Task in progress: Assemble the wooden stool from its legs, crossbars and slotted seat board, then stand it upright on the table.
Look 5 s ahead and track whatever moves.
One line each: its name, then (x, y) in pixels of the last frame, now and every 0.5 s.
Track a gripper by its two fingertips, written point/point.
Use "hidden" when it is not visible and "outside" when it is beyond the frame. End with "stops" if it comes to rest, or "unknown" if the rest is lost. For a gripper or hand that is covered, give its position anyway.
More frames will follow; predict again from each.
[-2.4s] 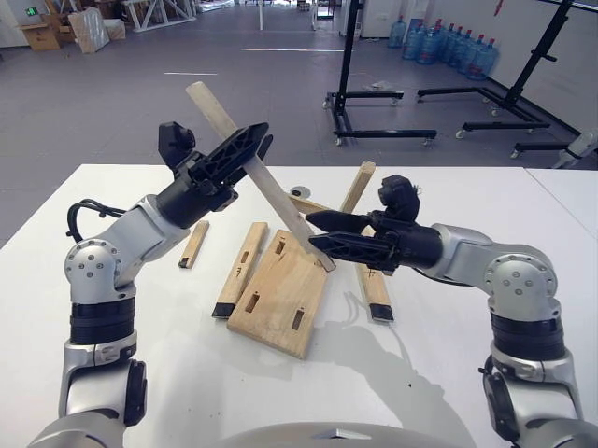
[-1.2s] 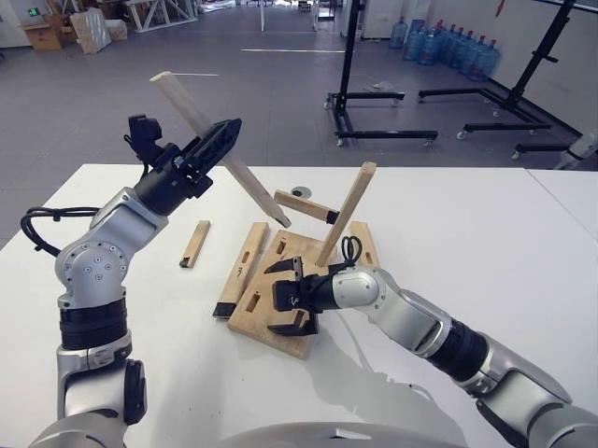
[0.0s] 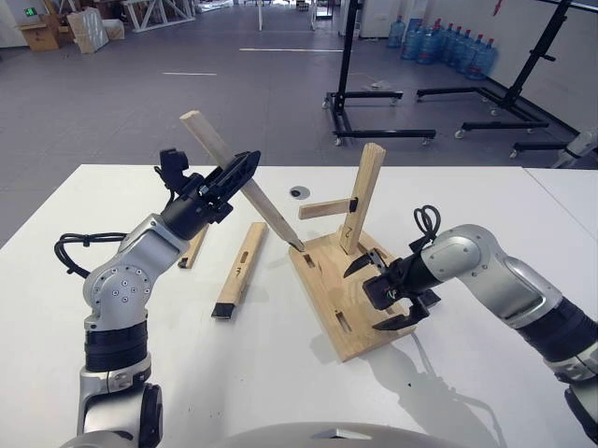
plain wooden leg: (244, 181) (256, 193) (268, 204) (280, 216) (281, 216) (281, 216) (281, 217) (280, 218) (279, 220) stops
left gripper: (261, 152)/(252, 154) (272, 166)/(263, 166) (284, 181)/(275, 179) (295, 195)/(286, 191) (297, 198)/(288, 192) (299, 202)/(290, 193) (301, 205)/(292, 194) (301, 208)/(291, 196) (300, 211)/(291, 200) (295, 214)/(287, 203) (295, 213)/(287, 202)
right gripper: (372, 328)/(343, 276) (361, 310)/(343, 259) (351, 293)/(344, 241) (340, 276)/(344, 223) (338, 280)/(341, 227) (336, 284)/(338, 231) (334, 288)/(335, 234) (331, 288)/(333, 234) (329, 289)/(332, 235) stops

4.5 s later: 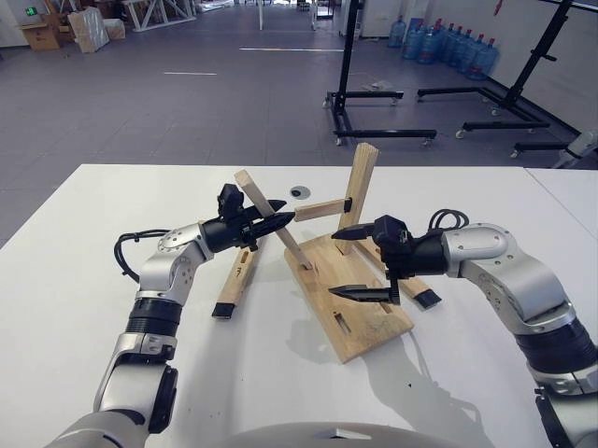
plain wooden leg: (275, 220) (275, 219) (275, 221) (280, 215) (285, 213) (289, 212) (291, 214) (291, 215) (293, 217) (301, 219) (301, 223)
short wooden crossbar: (323, 210) (323, 210) (323, 210) (321, 207) (321, 205) (322, 205) (323, 205) (324, 207) (327, 210) (334, 213) (333, 217)
left gripper: (295, 214)/(287, 203) (295, 213)/(287, 202) (295, 216)/(287, 203) (302, 210)/(293, 199) (306, 207)/(298, 196) (311, 209)/(302, 198) (313, 211)/(304, 200) (314, 212)/(304, 201) (316, 216)/(306, 205) (323, 218)/(313, 207) (324, 223)/(313, 212)
right gripper: (328, 290)/(331, 236) (326, 289)/(329, 236) (325, 292)/(328, 238) (324, 292)/(328, 239) (321, 292)/(325, 239) (314, 273)/(322, 221) (327, 137)/(363, 78) (314, 146)/(350, 91) (309, 187)/(340, 144) (314, 126)/(352, 64) (322, 182)/(343, 131)

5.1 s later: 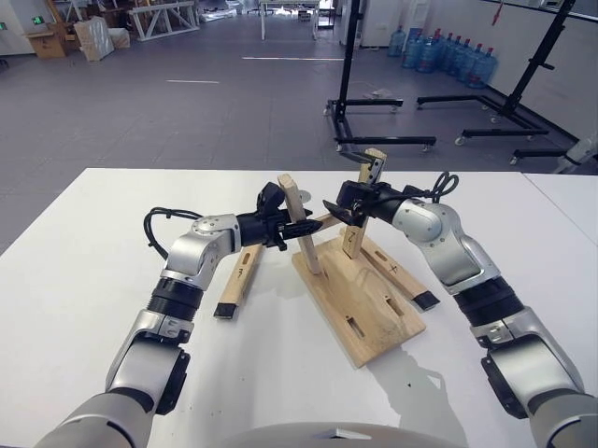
short wooden crossbar: hidden (194, 245) (194, 245) (194, 245) (194, 245) (194, 245) (191, 218) (203, 168) (246, 141) (289, 114) (310, 101)
left gripper: (323, 224)/(313, 213) (326, 241)/(315, 227) (289, 248)/(266, 221) (245, 249)/(214, 233) (209, 250)/(174, 247) (203, 250)/(181, 247) (195, 227)/(182, 225) (206, 184)/(193, 180) (248, 160)/(233, 153) (289, 135)/(273, 126) (308, 125)/(291, 114)
right gripper: (323, 201)/(339, 153) (319, 139)/(350, 78) (353, 58)/(396, 16) (406, 66)/(448, 49) (448, 91)/(489, 94) (440, 92)/(489, 95) (441, 94)/(490, 96) (426, 87)/(463, 95) (370, 67)/(396, 89) (315, 47)/(328, 83) (297, 55)/(303, 82)

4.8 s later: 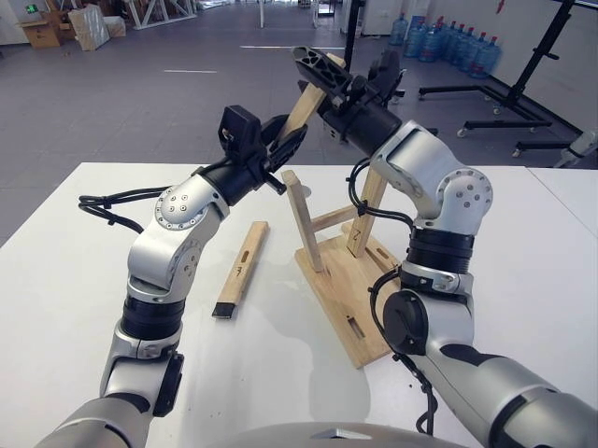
short wooden crossbar: (308, 102) (311, 99) (314, 106) (447, 43) (444, 115) (399, 224) (400, 226) (402, 221) (400, 228) (396, 227) (401, 229)
left gripper: (307, 126)/(291, 116) (309, 124)/(292, 113) (315, 136)/(291, 123) (172, 46)/(146, 60) (158, 76)/(133, 92) (185, 142)/(161, 154) (192, 146)/(167, 158) (192, 146)/(168, 158) (196, 146)/(172, 158) (199, 146)/(174, 157) (202, 147)/(175, 157)
right gripper: (293, 49)/(299, 82) (303, 63)/(308, 82) (308, 74)/(315, 84) (469, 15)/(478, 17) (457, 90)/(467, 91) (391, 203)/(402, 204) (393, 204)/(405, 205) (395, 199)/(406, 201) (393, 207)/(404, 209) (387, 207)/(399, 207) (391, 210)/(404, 209)

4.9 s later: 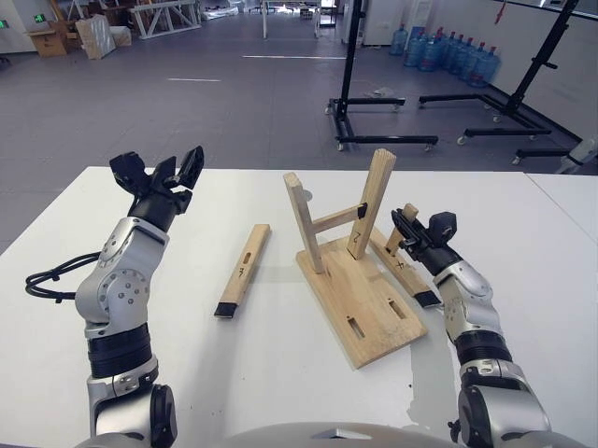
short wooden crossbar: (401, 230) (401, 228) (401, 228) (402, 228) (401, 228) (397, 228) (396, 229) (398, 229) (465, 181) (501, 118) (389, 142)
wooden leg marked 4: (398, 263) (398, 262) (398, 261) (399, 261) (398, 261) (397, 261) (396, 261) (397, 261) (444, 210) (440, 157) (316, 198)
left gripper: (201, 147)/(175, 157) (204, 148)/(178, 157) (206, 149)/(179, 158) (206, 149)/(179, 158) (209, 177)/(179, 184) (216, 224)/(178, 227) (221, 252)/(180, 253) (224, 250)/(184, 254) (223, 228)/(188, 231) (245, 198)/(225, 192) (286, 178)/(282, 174)
right gripper: (392, 212)/(403, 211) (390, 203)/(407, 199) (393, 188)/(415, 180) (398, 171)/(426, 157) (403, 189)/(432, 174) (408, 231)/(436, 218) (401, 264)/(427, 252) (388, 276)/(411, 265) (437, 232)/(457, 226) (449, 198)/(464, 188) (350, 252)/(357, 227)

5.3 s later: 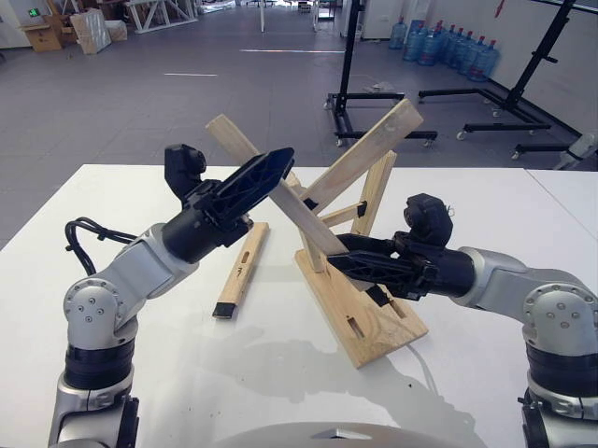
slotted wooden seat board: (360, 298) (360, 298) (360, 298) (360, 298) (360, 298) (353, 297) (328, 295) (327, 295) (327, 295) (328, 291) (330, 286)
plain wooden leg: (304, 221) (304, 221) (304, 221) (304, 221) (304, 221) (300, 219) (287, 208) (287, 208) (287, 208) (287, 206) (289, 203)
short wooden crossbar: (337, 217) (337, 217) (337, 217) (337, 217) (337, 217) (335, 216) (325, 212) (325, 212) (325, 212) (324, 210) (325, 206)
short wooden crossbar: (362, 157) (362, 157) (358, 158) (349, 168) (326, 201) (321, 210) (319, 206) (340, 226) (340, 255) (343, 265) (348, 274)
wooden leg marked 4: (297, 210) (298, 208) (296, 209) (293, 215) (279, 234) (273, 234) (268, 227) (283, 238) (286, 263) (289, 269) (295, 275)
left gripper: (293, 149)/(292, 162) (290, 149)/(288, 162) (287, 152)/(284, 163) (285, 163)/(280, 170) (281, 194)/(273, 192) (282, 205)/(272, 195) (280, 200)/(270, 189) (299, 217)/(293, 201) (303, 245)/(297, 228) (307, 261)/(301, 238) (314, 278)/(309, 251)
right gripper: (327, 259)/(335, 235) (326, 256)/(334, 234) (323, 254)/(331, 234) (333, 249)/(341, 228) (393, 246)/(417, 217) (428, 317)/(440, 276) (375, 320)/(384, 280) (385, 299)/(401, 263) (377, 300)/(393, 264) (373, 302)/(390, 265) (370, 307)/(387, 270)

